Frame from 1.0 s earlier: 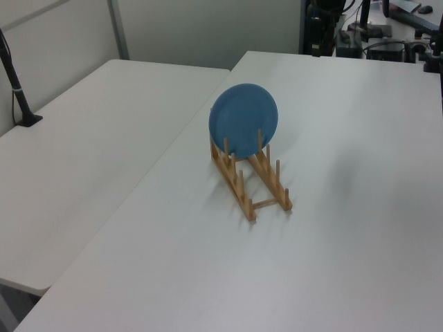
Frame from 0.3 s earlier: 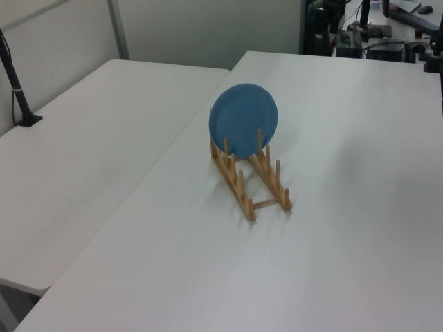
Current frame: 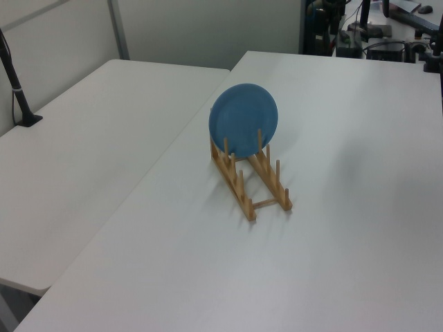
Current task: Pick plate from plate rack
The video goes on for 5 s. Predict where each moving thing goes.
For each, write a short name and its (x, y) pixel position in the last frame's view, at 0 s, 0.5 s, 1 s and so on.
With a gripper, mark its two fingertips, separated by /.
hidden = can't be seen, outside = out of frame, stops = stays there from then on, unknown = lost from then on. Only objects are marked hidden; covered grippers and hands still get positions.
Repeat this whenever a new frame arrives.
blue plate: (244, 120) (244, 120) (244, 120) (244, 120) (244, 120) (244, 120) (244, 120) (240, 117) (227, 108) (228, 95) (251, 56)
wooden plate rack: (246, 167) (246, 167) (246, 167) (246, 167) (246, 167) (246, 167) (246, 167) (244, 168) (235, 171) stops
gripper: (333, 35)/(320, 47) (332, 39)/(319, 51) (330, 40)/(318, 52) (320, 37)/(308, 51) (287, 43)/(277, 57) (256, 59)/(249, 78) (245, 77)/(241, 96) (238, 86)/(237, 91) (237, 78)/(236, 80) (239, 63)/(239, 65) (267, 27)/(266, 28)

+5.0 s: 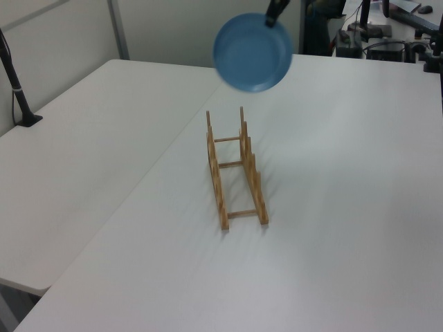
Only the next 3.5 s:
blue plate: (253, 53) (299, 67) (320, 92) (316, 118) (315, 127) (316, 132) stops
gripper: (270, 25)/(269, 26) (315, 36)/(315, 36) (330, 69)/(329, 70) (319, 98)/(319, 99) (319, 109)/(319, 110) (323, 116)/(321, 122) (321, 91)/(317, 102) (332, 62)/(328, 73)

